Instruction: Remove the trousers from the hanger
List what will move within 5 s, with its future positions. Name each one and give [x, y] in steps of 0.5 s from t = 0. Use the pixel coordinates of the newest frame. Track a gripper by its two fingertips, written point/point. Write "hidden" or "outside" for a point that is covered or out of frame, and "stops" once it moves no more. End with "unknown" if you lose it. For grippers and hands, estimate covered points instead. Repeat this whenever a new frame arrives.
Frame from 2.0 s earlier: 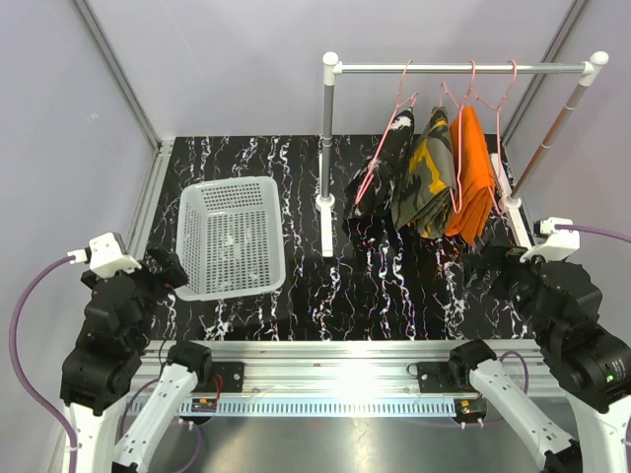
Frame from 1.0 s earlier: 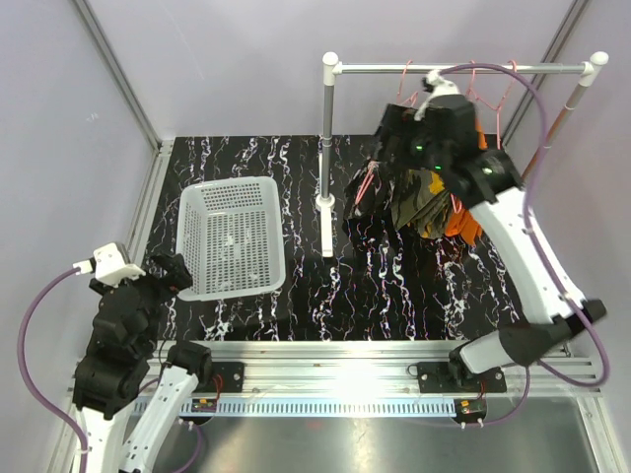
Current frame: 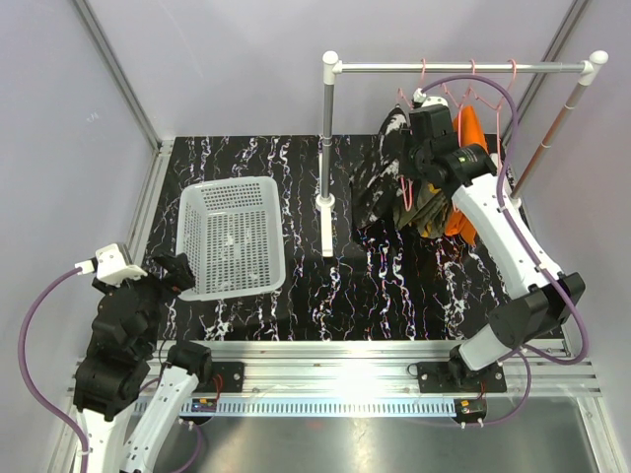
black and white patterned trousers: [379, 172] [379, 172] [382, 176] [387, 162] [377, 188] [383, 211] [385, 226] [394, 225] [395, 224] [382, 221] [337, 211]
pink hanger: [408, 139] [406, 131] [404, 122] [410, 116] [416, 158] [427, 192] [431, 205] [438, 205] [437, 205] [422, 205] [401, 210]
robot's left gripper: [146, 269]/[183, 253] [155, 264]/[192, 251] [196, 230]/[230, 230] [225, 203]/[256, 211] [306, 215]/[339, 243] [368, 223]/[401, 257] [387, 219]/[419, 253] [400, 227]/[429, 264] [417, 241]/[417, 242] [378, 227]/[378, 227] [306, 182]/[307, 182]
robot's right gripper: [406, 167]/[406, 167] [409, 156]/[409, 156] [409, 142]/[409, 142] [412, 139]/[412, 139] [421, 186]/[421, 186] [432, 226]/[432, 226] [433, 239]/[433, 239] [442, 238]/[442, 238] [442, 240]/[442, 240] [431, 235]/[431, 235] [408, 235]/[408, 235]

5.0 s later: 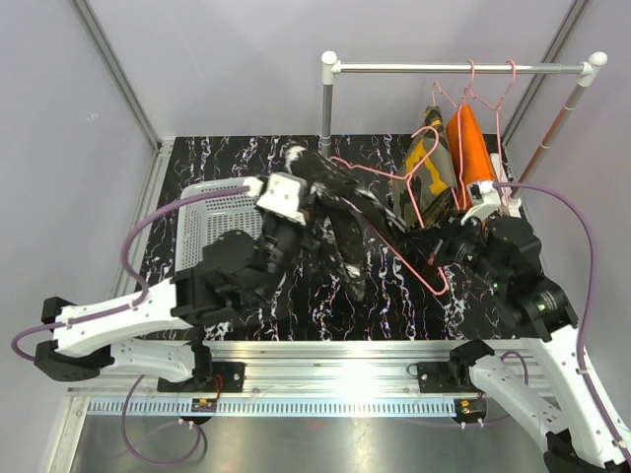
black and white patterned trousers: [345, 212] [220, 191] [199, 244] [228, 243] [237, 242] [235, 238] [234, 243] stops
pink hanger: [400, 210] [407, 210] [431, 196] [436, 198] [437, 189] [428, 170] [423, 157] [408, 129] [403, 136] [402, 137] [399, 133]
robot's left gripper: [317, 188]/[318, 189] [212, 153]/[213, 153] [196, 205]/[197, 205] [214, 209]/[215, 209] [227, 196]/[253, 198] [226, 190]/[240, 187] [236, 226]/[249, 223] [192, 201]/[229, 186] [172, 235]/[212, 227] [176, 244]/[215, 238] [181, 243]/[220, 239]
robot's right gripper: [409, 234]/[409, 234] [416, 239]/[416, 239] [441, 228]/[441, 228] [446, 233]/[446, 233] [444, 223]/[444, 223] [433, 200]/[433, 200] [429, 188]/[429, 188] [411, 153]/[411, 153] [392, 158]/[418, 159] [427, 164]/[467, 168] [440, 173]/[463, 177]

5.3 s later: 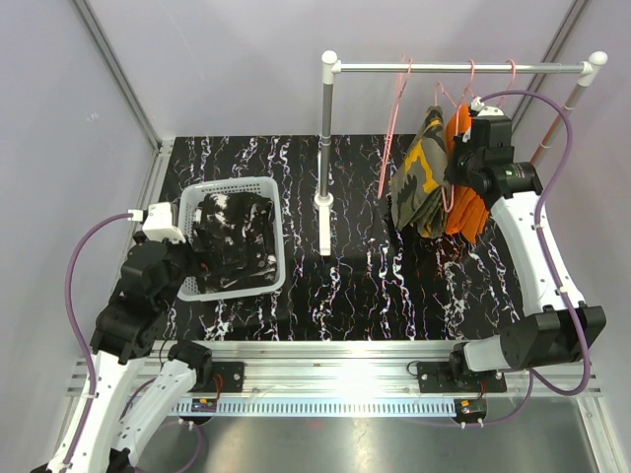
green and yellow camouflage trousers: [421, 179] [424, 185] [427, 186] [426, 184] [419, 211] [406, 248] [402, 249] [400, 250] [388, 247] [367, 246] [279, 224]
pink hanger: [452, 137] [453, 133] [454, 124] [458, 127] [456, 161] [447, 206] [444, 212] [442, 212] [429, 209] [412, 221] [418, 218]
robot's left gripper: [182, 243]/[221, 239] [184, 243]/[222, 239] [186, 241]/[224, 237] [212, 205]/[248, 206] [316, 218]/[345, 249] [408, 264]/[437, 310] [415, 255]/[446, 290] [430, 264]/[441, 276] [408, 253]/[409, 254] [338, 204]/[339, 204] [263, 167]/[265, 167]
robot's right gripper: [449, 173]/[450, 173] [449, 166]/[449, 166] [455, 152]/[455, 152] [462, 152]/[462, 152] [465, 207]/[465, 207] [462, 249]/[462, 249] [461, 254]/[461, 254] [461, 257]/[461, 257] [444, 246]/[444, 246] [424, 253]/[424, 253] [431, 256]/[431, 256]

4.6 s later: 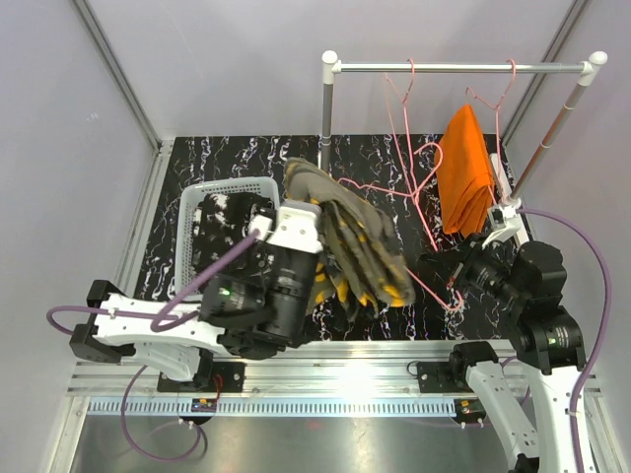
green and yellow camouflage trousers: [347, 239] [255, 219] [145, 234] [172, 244] [201, 225] [227, 220] [213, 222] [194, 235] [217, 239] [233, 237] [237, 235]
pink hanger: [411, 223] [420, 217] [436, 210] [436, 211] [437, 213] [437, 213] [437, 213] [437, 211] [436, 212] [435, 213] [446, 203]
robot's left gripper: [319, 193]/[321, 194] [242, 163]/[244, 163] [132, 184]/[134, 184] [189, 207]/[191, 207] [229, 184]/[230, 184] [241, 180]/[242, 180] [199, 181]/[201, 181] [155, 190]/[156, 189] [210, 190]/[211, 191] [239, 183]/[242, 184] [215, 162]/[244, 163]
robot's right gripper: [424, 255]/[424, 255] [435, 255]/[435, 255] [452, 254]/[452, 254] [452, 255]/[452, 255] [454, 257]/[454, 257] [454, 257]/[454, 257] [454, 257]/[454, 257] [454, 256]/[454, 256] [453, 256]/[453, 256] [451, 256]/[451, 256] [456, 247]/[456, 247]

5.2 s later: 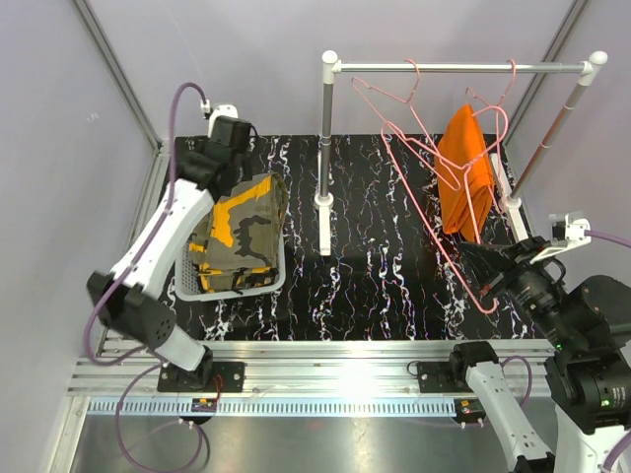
orange trousers: [464, 175] [464, 175] [464, 175] [464, 175] [464, 175] [464, 175] [464, 175] [462, 176] [458, 178] [453, 181] [449, 176]
pink hanger: [408, 125] [401, 131] [409, 126] [408, 127] [401, 131] [405, 134] [397, 133] [397, 132] [397, 128] [393, 122] [399, 133]
pink hanger: [452, 198] [464, 190] [489, 184] [459, 153] [431, 131] [426, 131] [418, 134] [416, 132] [417, 130] [413, 124] [419, 134]
pink hanger: [492, 137] [492, 137] [492, 137] [492, 137] [492, 137] [492, 137] [492, 137] [490, 137] [485, 136] [483, 134] [477, 128]
robot's left gripper: [212, 173]/[237, 170] [224, 219]/[242, 217] [212, 220]/[238, 216] [172, 200]/[212, 187] [172, 231]/[213, 225] [176, 235]/[216, 230] [172, 237]/[212, 230] [174, 236]/[214, 230] stops
robot's right gripper: [463, 242]/[463, 242] [474, 234]/[474, 234] [493, 223]/[493, 223] [471, 188]/[471, 188] [440, 160]/[440, 160] [421, 162]/[455, 160] [474, 154]/[516, 165] [463, 171]/[495, 178] [469, 170]/[470, 170] [471, 167]/[471, 167] [468, 162]/[468, 162]

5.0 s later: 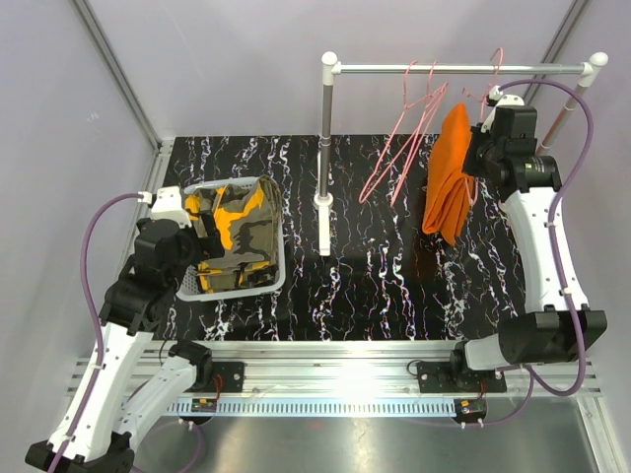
orange trousers: [450, 177] [447, 162] [450, 181] [448, 221] [439, 229] [438, 234] [435, 230] [409, 226] [373, 198] [252, 211] [212, 209]
pink hanger: [420, 134] [416, 132] [423, 134] [421, 134] [417, 133] [423, 125] [411, 125] [416, 129] [420, 126] [412, 128] [419, 133]
pink hanger: [477, 129] [479, 122] [482, 143] [486, 187] [488, 215] [483, 221] [480, 214] [455, 205] [444, 198] stops
robot's left gripper: [179, 236]/[218, 231] [184, 236]/[223, 232] [239, 208]/[274, 213] [377, 224]/[402, 265] [440, 253]/[458, 301] [447, 260]/[456, 280] [452, 263]/[453, 264] [399, 227]/[399, 228] [329, 183]/[330, 183] [215, 141]/[215, 141] [166, 140]/[167, 140]
robot's right gripper: [468, 163]/[468, 163] [469, 154]/[469, 154] [474, 172]/[474, 172] [473, 229]/[473, 229] [465, 258]/[465, 258] [459, 263]/[459, 263] [455, 259]/[455, 259] [448, 249]/[448, 249] [443, 243]/[443, 243] [438, 244]/[438, 244] [443, 242]/[443, 242]

